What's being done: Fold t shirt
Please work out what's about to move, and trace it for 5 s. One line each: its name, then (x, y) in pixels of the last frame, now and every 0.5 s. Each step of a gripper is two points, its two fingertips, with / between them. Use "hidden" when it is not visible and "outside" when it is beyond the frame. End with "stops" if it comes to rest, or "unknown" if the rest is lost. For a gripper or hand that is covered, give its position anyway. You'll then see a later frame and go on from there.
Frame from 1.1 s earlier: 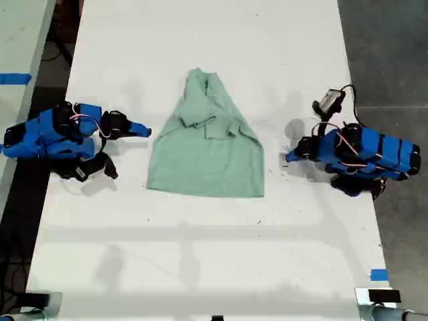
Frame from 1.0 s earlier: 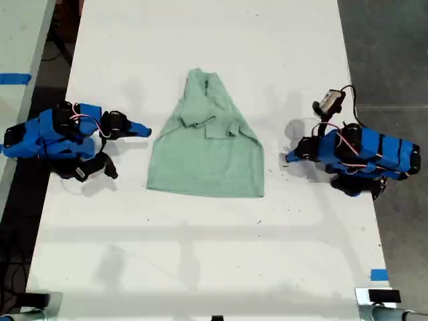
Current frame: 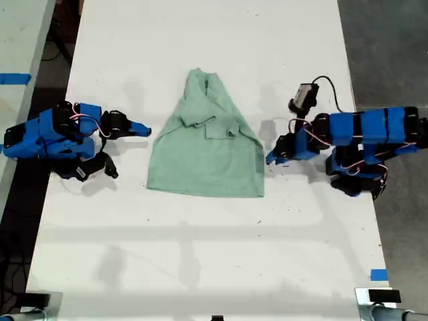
light green t-shirt: (206, 144) (209, 145) (218, 147) (211, 144) (206, 142) stops
robot's right gripper: (274, 159)/(278, 160) (264, 163)/(273, 165) (271, 161)/(273, 162) (249, 143)/(250, 143) (218, 159)/(231, 158) (251, 144)/(253, 144) (282, 164)/(284, 164) stops

